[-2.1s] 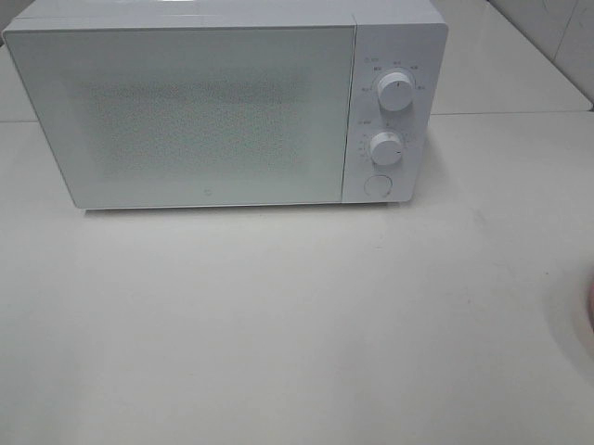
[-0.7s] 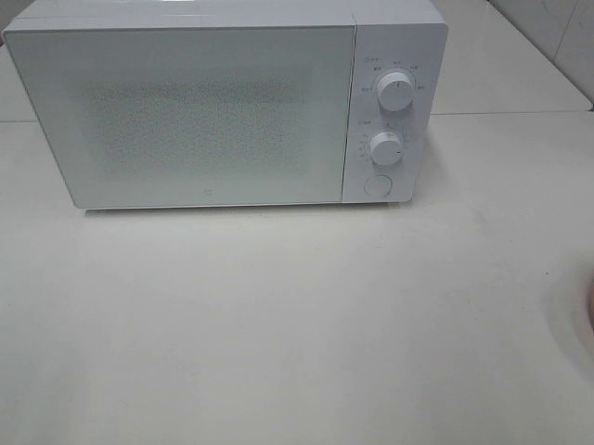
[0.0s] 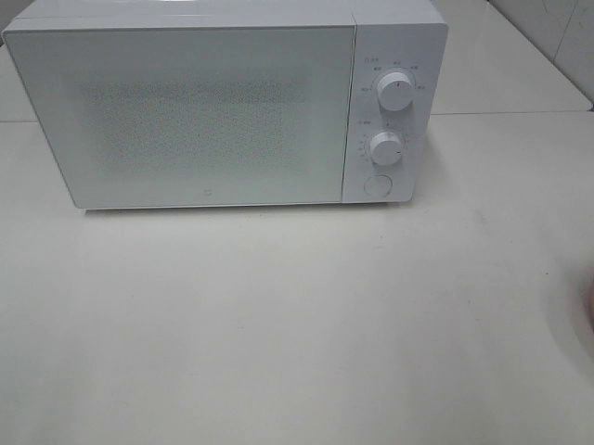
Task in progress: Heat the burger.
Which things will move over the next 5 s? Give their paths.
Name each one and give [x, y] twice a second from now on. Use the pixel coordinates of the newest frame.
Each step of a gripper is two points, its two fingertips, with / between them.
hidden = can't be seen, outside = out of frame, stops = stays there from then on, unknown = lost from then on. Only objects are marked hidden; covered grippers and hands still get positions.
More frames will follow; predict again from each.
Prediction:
black robot gripper: outside [575, 65]/[581, 44] [515, 62]/[521, 44] [470, 103]/[476, 94] [425, 145]/[432, 144] [410, 163]/[417, 165] [416, 169]/[422, 172] [415, 193]/[417, 201] [398, 203]/[400, 211] [384, 189]/[386, 196] [379, 185]/[381, 192]

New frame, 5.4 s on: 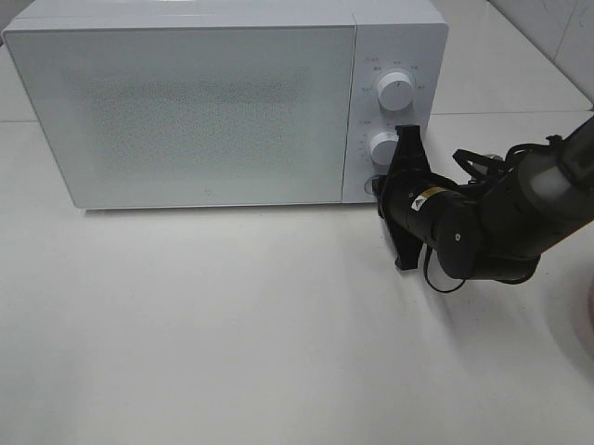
white microwave door: [197, 119] [195, 123] [194, 126] [181, 141] [160, 164] [140, 186] [132, 195] stops
black robot gripper: [375, 182]/[377, 189] [374, 182]/[376, 189] [373, 182]/[375, 189] [372, 186]/[374, 194] [372, 194]/[374, 201] [371, 202]/[374, 208] [376, 213]/[381, 219] [394, 248]/[403, 250] [433, 294]/[471, 296] [467, 309]/[512, 314] [512, 314]/[549, 317]

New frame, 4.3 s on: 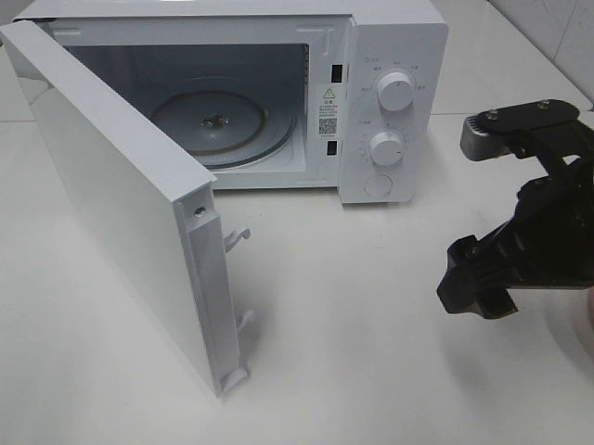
pink plate: [592, 304] [592, 304] [592, 304] [592, 304] hidden hidden hidden hidden hidden hidden [592, 261]
black robot gripper: [449, 307]/[497, 313] [494, 312]/[534, 316] [538, 318]/[572, 318] [564, 326]/[592, 322] [576, 330]/[592, 324] [590, 329]/[592, 326] [592, 324]/[592, 322] [592, 316]/[592, 315] [592, 308]/[592, 307] [592, 299]/[592, 300] [592, 292]/[592, 295]

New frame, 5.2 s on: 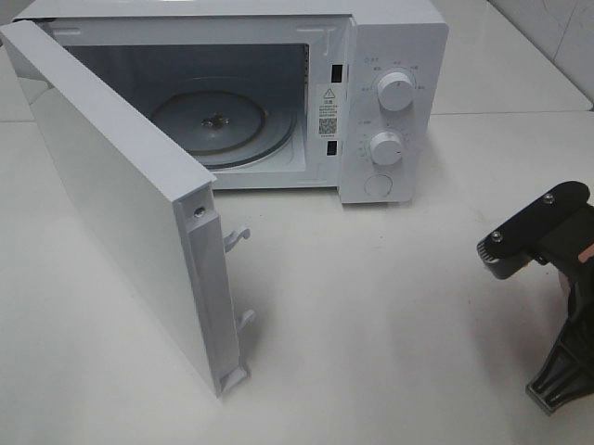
pink plate: [590, 265] [584, 260] [557, 249] [505, 234] [448, 229] [363, 235] [349, 226] [340, 247] [325, 236] [301, 217] [273, 199]
burger: hidden hidden [573, 220] [519, 196] [446, 182] [350, 184] [333, 176] [327, 198] [312, 186] [290, 171] [262, 154]
black robot gripper: [592, 293]/[592, 296] [582, 287]/[589, 292] [564, 277]/[571, 285] [528, 267]/[532, 278] [484, 263]/[488, 274] [425, 267]/[428, 279] [420, 257]/[422, 269] [420, 269]/[422, 281] [407, 256]/[408, 268] [376, 234]/[378, 246] [335, 210]/[337, 220]

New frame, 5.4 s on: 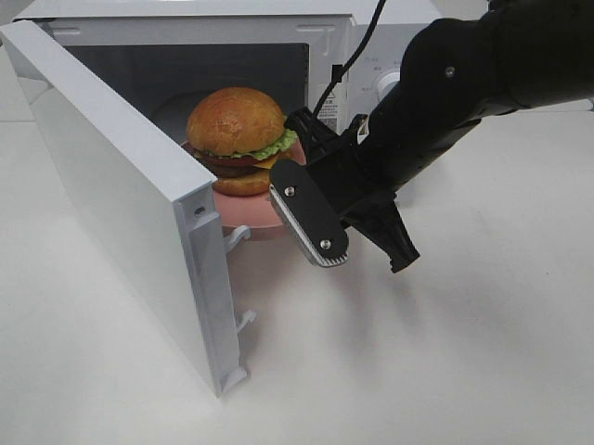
pink plate: [250, 184] [230, 166] [223, 147] [228, 135] [230, 129] stops
burger: [239, 141] [220, 131] [213, 115] [222, 99] [230, 95] stops
black robot gripper: [302, 190]/[304, 200] [276, 173]/[279, 182] [260, 157]/[263, 166] [252, 148]/[255, 157] [249, 146]/[251, 155] [248, 144]/[251, 157] [251, 140]/[257, 168] [269, 142]/[274, 184] [299, 129]/[303, 181] [363, 147]/[387, 178] [462, 200]/[528, 176]

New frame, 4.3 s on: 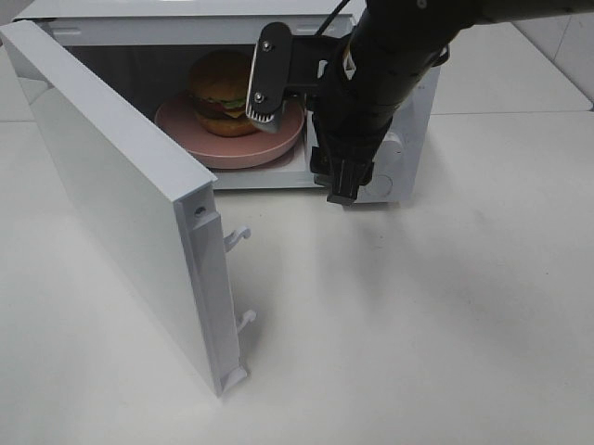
black robot gripper: [317, 122]/[321, 179] [416, 175]/[462, 177] [511, 212]/[567, 183] [587, 217]/[592, 204] outside outside outside outside outside outside outside

